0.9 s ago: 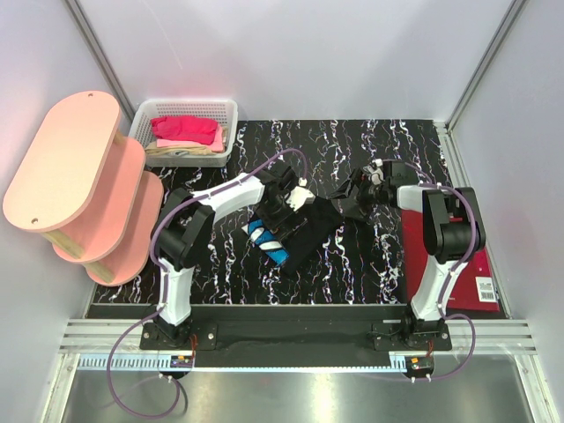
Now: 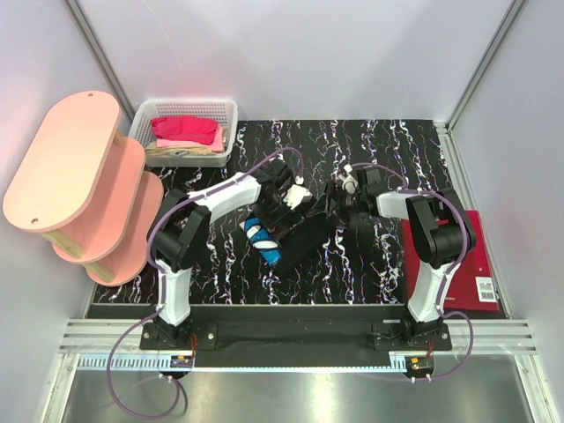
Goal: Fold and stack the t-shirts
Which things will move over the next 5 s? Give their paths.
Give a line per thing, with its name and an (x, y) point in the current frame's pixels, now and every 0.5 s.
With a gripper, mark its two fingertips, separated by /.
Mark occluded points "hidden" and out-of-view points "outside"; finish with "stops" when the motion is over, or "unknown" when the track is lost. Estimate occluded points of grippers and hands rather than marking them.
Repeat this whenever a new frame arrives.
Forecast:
black t-shirt with blue and white print: (289, 233) (283, 233) (279, 233) (332, 193) (380, 160) (388, 161) (393, 161) (393, 161) (396, 162) (400, 162) (402, 161)
left gripper: (300, 221)/(279, 237) (297, 221)/(277, 239) (294, 217)/(272, 237) (254, 213)/(236, 234) (220, 209)/(205, 231) (216, 211)/(203, 233) (214, 211)/(202, 234) (213, 211)/(201, 234) (212, 211)/(201, 234) (212, 211)/(201, 234) (207, 203)/(197, 222)
right gripper: (312, 212)/(328, 223) (306, 227)/(317, 233) (301, 235)/(309, 237) (355, 194)/(361, 199) (403, 158)/(409, 165) (414, 145)/(421, 155) (404, 129)/(415, 147) (383, 146)/(398, 164) (387, 159)/(402, 173) (394, 151)/(413, 170) (362, 135)/(382, 147)

